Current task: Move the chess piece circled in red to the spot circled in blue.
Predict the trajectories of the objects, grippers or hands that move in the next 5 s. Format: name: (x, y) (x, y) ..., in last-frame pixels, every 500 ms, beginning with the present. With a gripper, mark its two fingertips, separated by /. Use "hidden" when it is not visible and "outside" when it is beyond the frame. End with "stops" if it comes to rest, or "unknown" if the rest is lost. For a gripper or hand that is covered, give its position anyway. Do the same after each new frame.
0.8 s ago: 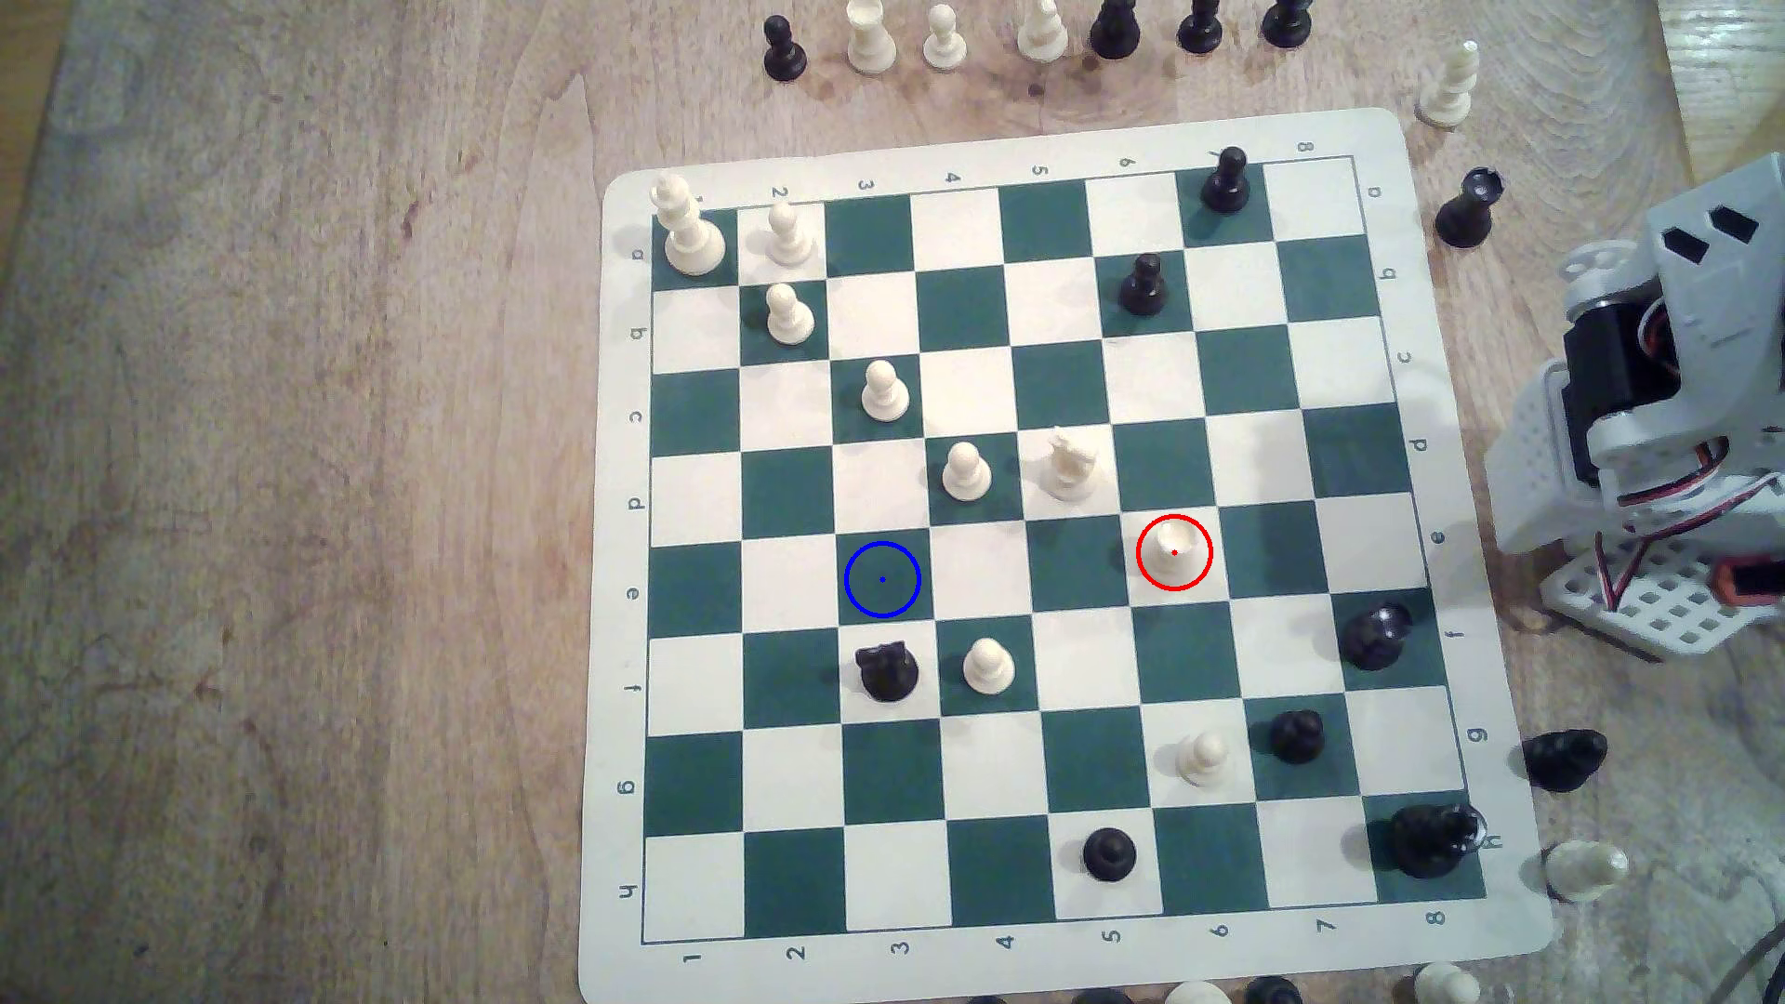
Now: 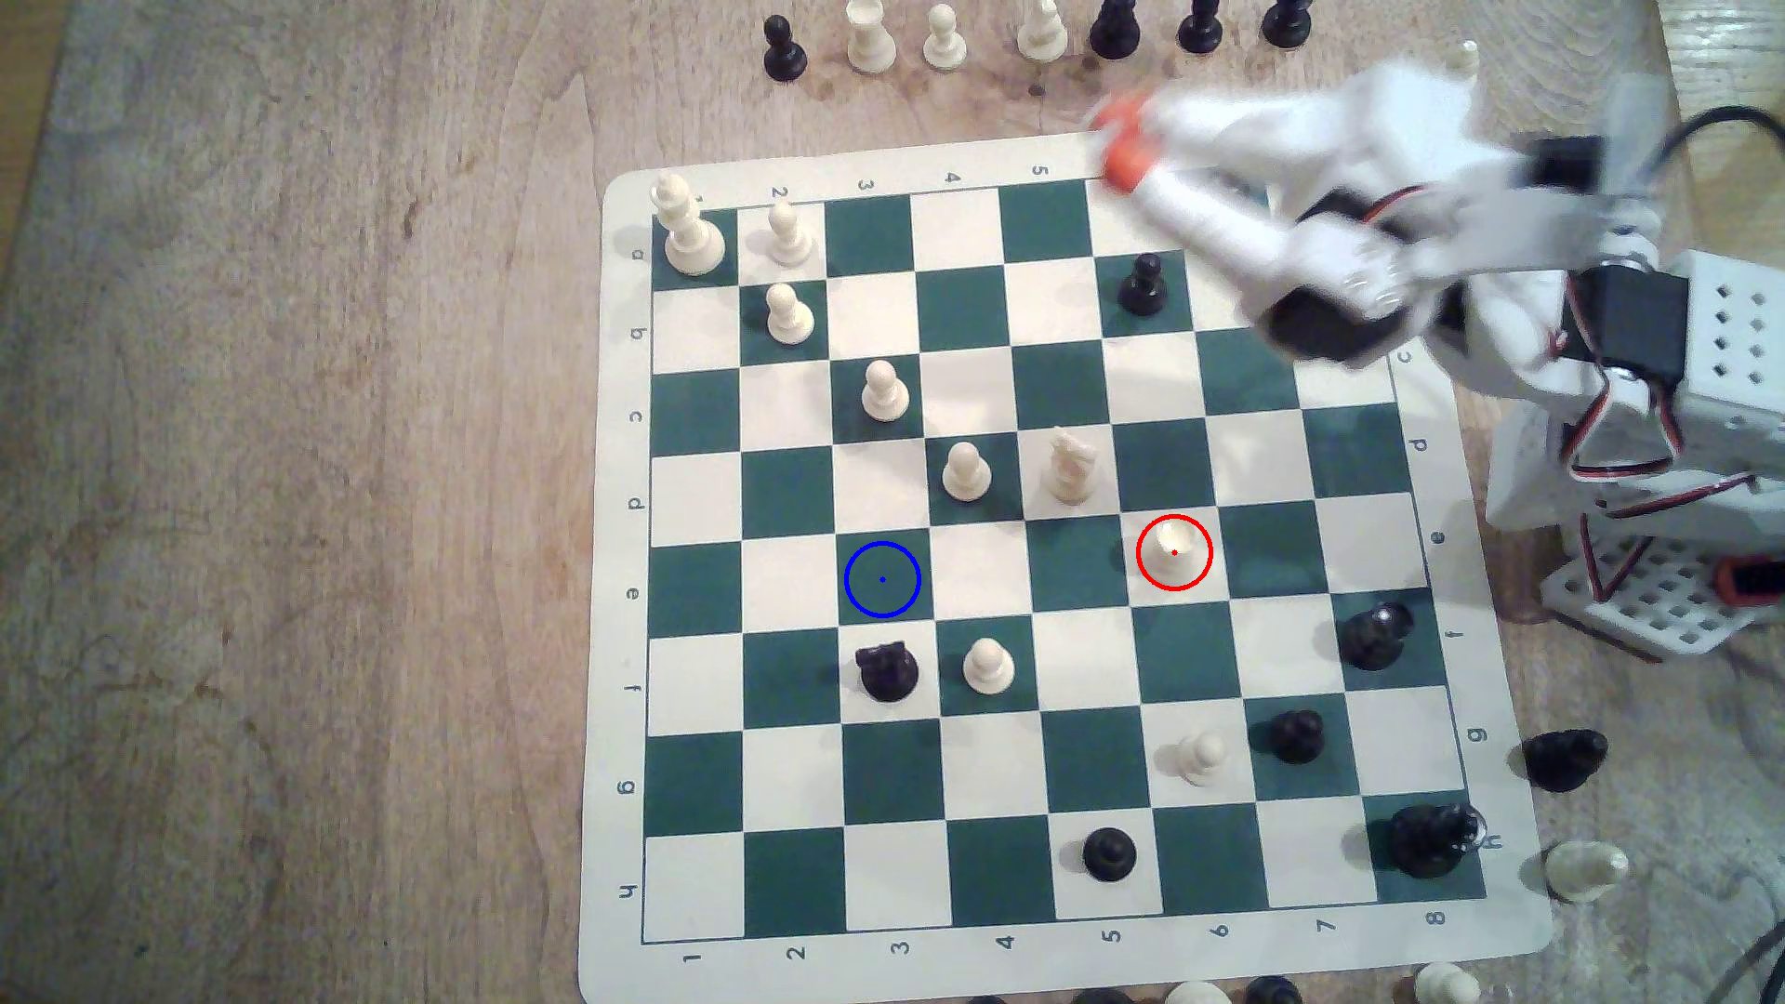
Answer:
gripper: (1088, 120)/(1088, 121) (1135, 307)/(1135, 318) (1202, 424)/(1201, 452) (1204, 467)/(1204, 527) (1194, 493)/(1198, 549) (1183, 520)/(1190, 576) (1174, 524)/(1179, 572) (1161, 523)/(1165, 557) (1171, 529)/(1175, 554) (1159, 523)/(1163, 548) (990, 529)/(993, 553)

